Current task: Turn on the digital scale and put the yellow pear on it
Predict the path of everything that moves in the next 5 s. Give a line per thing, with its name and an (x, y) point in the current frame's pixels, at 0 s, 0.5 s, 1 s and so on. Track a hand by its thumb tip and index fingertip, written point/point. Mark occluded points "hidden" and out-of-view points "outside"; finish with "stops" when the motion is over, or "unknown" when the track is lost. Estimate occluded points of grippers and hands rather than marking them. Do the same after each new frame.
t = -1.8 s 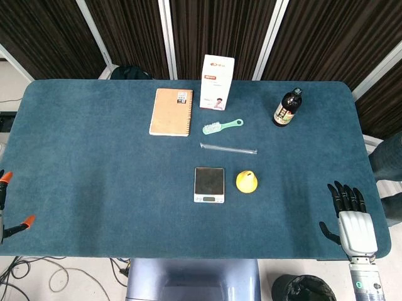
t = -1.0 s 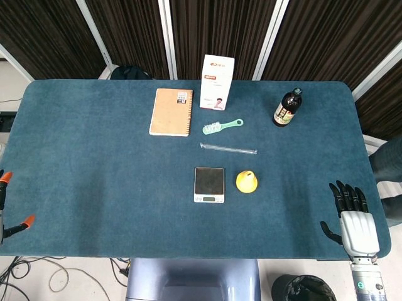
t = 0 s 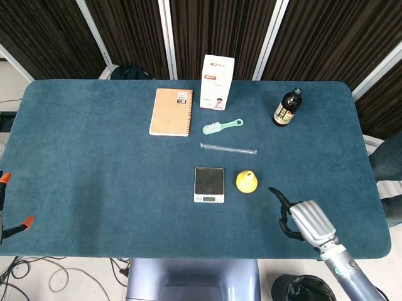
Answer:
right robot hand: (281, 219)/(269, 187) (252, 219)/(236, 191) (228, 222)/(211, 195) (217, 222)/(200, 195) (215, 222)/(198, 196) (213, 222)/(196, 197) (213, 223)/(196, 199) (213, 223)/(196, 198) (213, 223)/(197, 198) (213, 223)/(197, 198) (212, 210)/(199, 182)

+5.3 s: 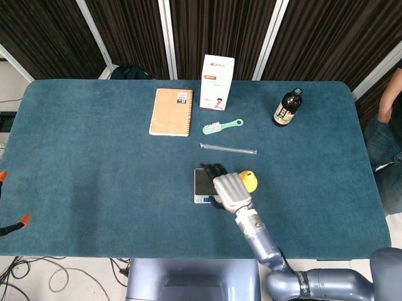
yellow pear: (247, 182) (247, 182) (247, 182) (247, 182) (247, 182) (246, 181) (240, 179) (224, 173) (212, 178) (212, 184) (213, 186)
right robot hand: (210, 198)/(201, 164) (233, 181)/(228, 146) (246, 188)/(242, 155) (247, 192)/(244, 160) (241, 192)/(239, 160) (241, 191)/(239, 158) (235, 189)/(233, 156) (219, 184)/(214, 149) (208, 189)/(201, 155) (207, 194)/(200, 159) (208, 197)/(200, 159)

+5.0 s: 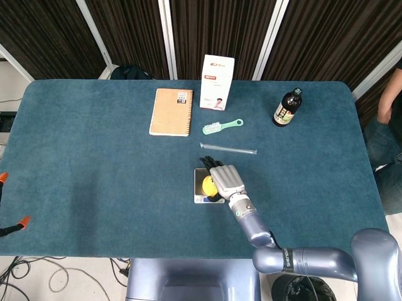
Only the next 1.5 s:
right robot hand: (208, 197)/(200, 159) (219, 192)/(211, 151) (265, 193)/(264, 149) (310, 201)/(318, 156)

